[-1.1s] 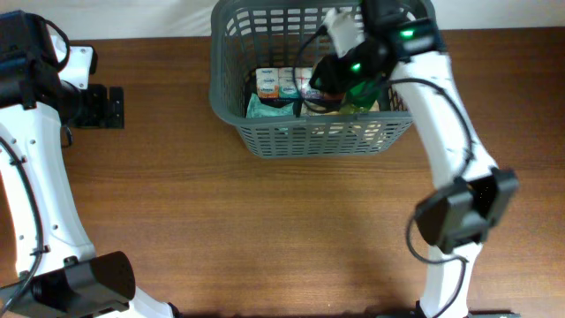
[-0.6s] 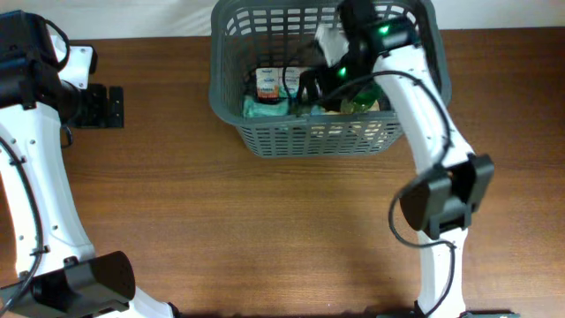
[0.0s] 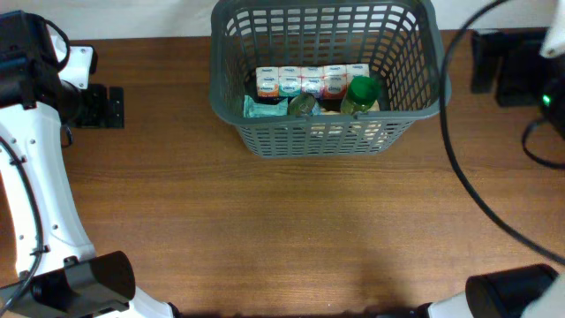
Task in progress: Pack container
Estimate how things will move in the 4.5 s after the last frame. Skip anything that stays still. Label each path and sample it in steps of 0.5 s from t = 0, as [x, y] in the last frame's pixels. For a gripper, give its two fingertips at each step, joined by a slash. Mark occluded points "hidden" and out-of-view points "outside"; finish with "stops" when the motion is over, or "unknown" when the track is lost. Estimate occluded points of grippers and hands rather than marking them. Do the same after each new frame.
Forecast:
robot's left gripper: [62, 113]/[118, 112] [62, 113]/[118, 112] [63, 114]/[118, 113] [63, 114]/[118, 113] [63, 114]/[118, 113] [64, 112]/[121, 112] [56, 146]/[135, 146] [117, 186]/[175, 186] [136, 196]/[187, 197] [136, 196]/[187, 197]
robot's right gripper: [480, 35]/outside [493, 56]/outside [484, 162]/[563, 161] [407, 209]/[456, 206] [412, 214]/[458, 215] stops

